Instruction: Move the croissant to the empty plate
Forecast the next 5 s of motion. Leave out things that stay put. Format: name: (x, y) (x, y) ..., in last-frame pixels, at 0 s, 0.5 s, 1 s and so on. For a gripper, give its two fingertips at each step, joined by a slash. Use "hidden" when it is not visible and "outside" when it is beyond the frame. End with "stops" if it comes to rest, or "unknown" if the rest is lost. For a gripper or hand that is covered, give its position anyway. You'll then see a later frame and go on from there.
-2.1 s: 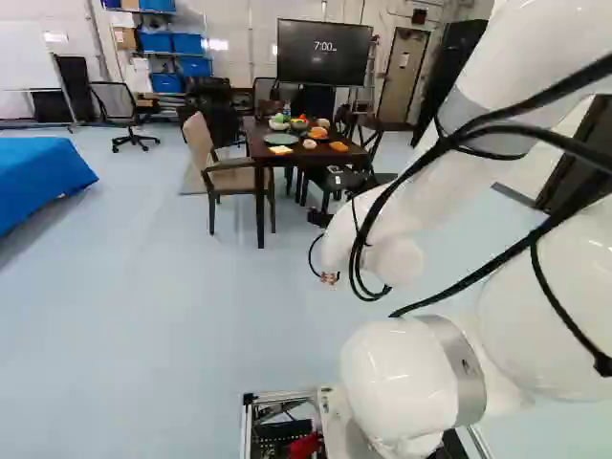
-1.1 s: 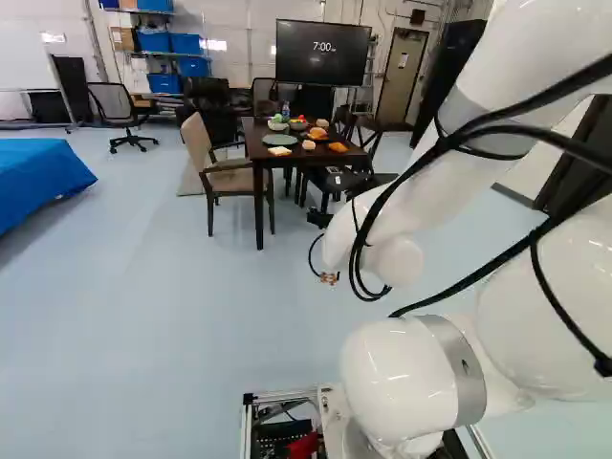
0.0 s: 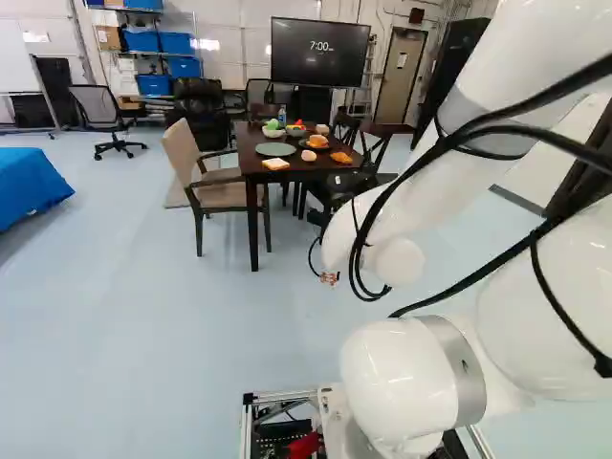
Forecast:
golden croissant: (341, 158) (344, 162) (347, 167) (350, 171) hidden hidden (358, 204) hidden hidden hidden hidden

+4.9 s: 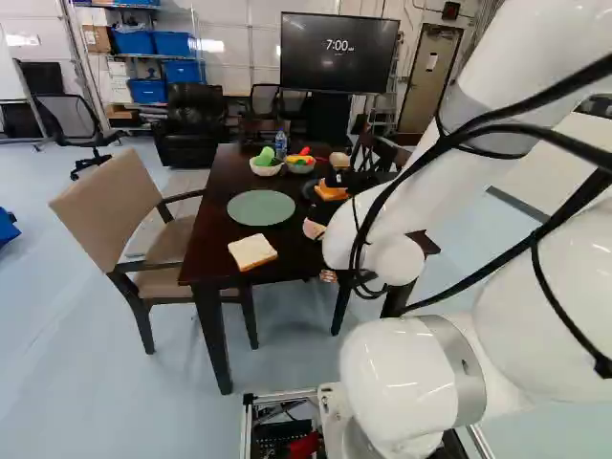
robot's right gripper: (316, 209)/(358, 208) (327, 200)/(368, 201) (342, 198)/(383, 202) (356, 202)/(398, 207) (367, 210)/(410, 213) (375, 215)/(418, 214) (379, 221)/(422, 214) (381, 219)/(424, 209) (377, 214)/(419, 202) (375, 211)/(418, 201) (374, 203)/(420, 203)

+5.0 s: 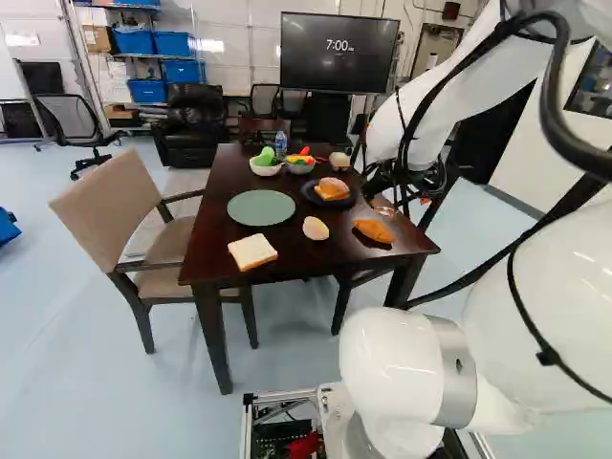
robot's right gripper: (374, 203)/(420, 203) (372, 203)/(418, 203) (372, 206)/(414, 198) (378, 219)/(415, 201) (381, 221)/(409, 196) (385, 223)/(402, 195) (372, 222)/(393, 198) (370, 229)/(390, 206) (367, 234)/(387, 212) (365, 235)/(384, 213) (366, 236)/(384, 216)

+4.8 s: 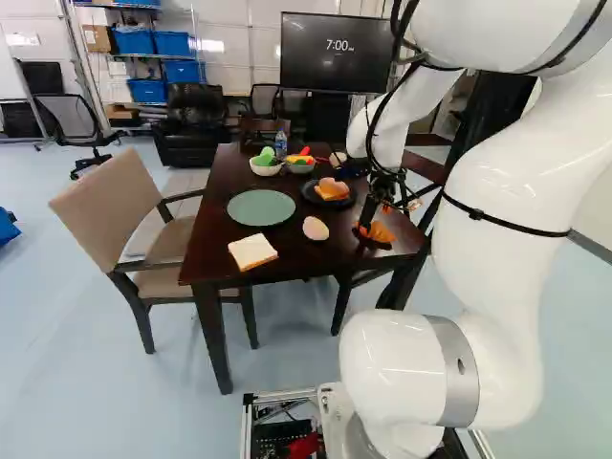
golden croissant: (374, 230) (374, 230) (375, 230) (376, 229) (374, 225) (365, 214) (347, 203) (333, 187) (323, 174) (309, 174) (293, 177)
robot's right gripper: (366, 236)/(385, 214) (368, 236)/(382, 219) (370, 235)/(380, 223) (370, 234)/(380, 223) (371, 233)/(380, 223) (361, 218)/(370, 208) (341, 208)/(351, 197) (326, 192)/(338, 184) (316, 177)/(327, 168) (303, 173)/(313, 164) (287, 181)/(298, 173)

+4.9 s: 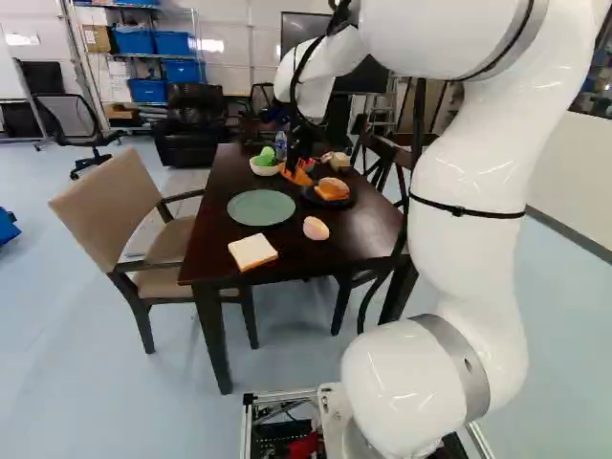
golden croissant: (296, 175) (281, 184) (272, 193) (271, 199) (271, 202) (271, 204) (271, 204) (271, 202) (272, 200) (272, 197) (274, 191)
robot's right gripper: (291, 180)/(301, 171) (274, 189)/(285, 180) (269, 199)/(279, 190) (268, 204)/(278, 196) (266, 205)/(280, 193) (263, 204)/(283, 187) (264, 198)/(284, 181) (265, 193)/(286, 176) (266, 187)/(288, 170) stops

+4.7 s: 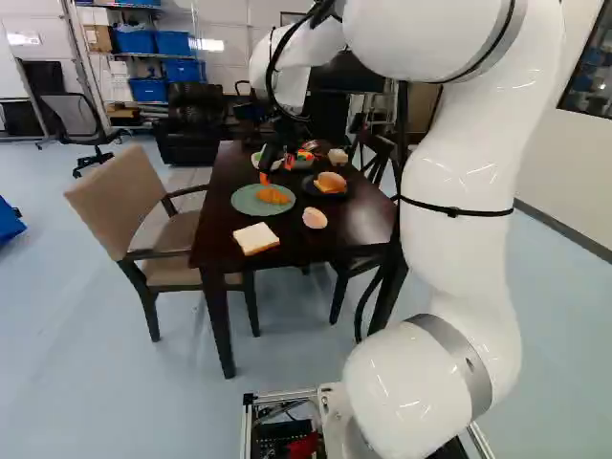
golden croissant: (273, 196) (275, 187) (278, 178) (279, 173) stops
robot's right gripper: (267, 187)/(288, 170) (267, 187)/(288, 170) (267, 187)/(288, 170) (267, 187)/(289, 171) (268, 188)/(292, 172) (272, 191)/(297, 174) (278, 194)/(305, 177) (285, 198)/(316, 182) (295, 201)/(329, 189) (303, 205)/(340, 196) (309, 207)/(348, 203)

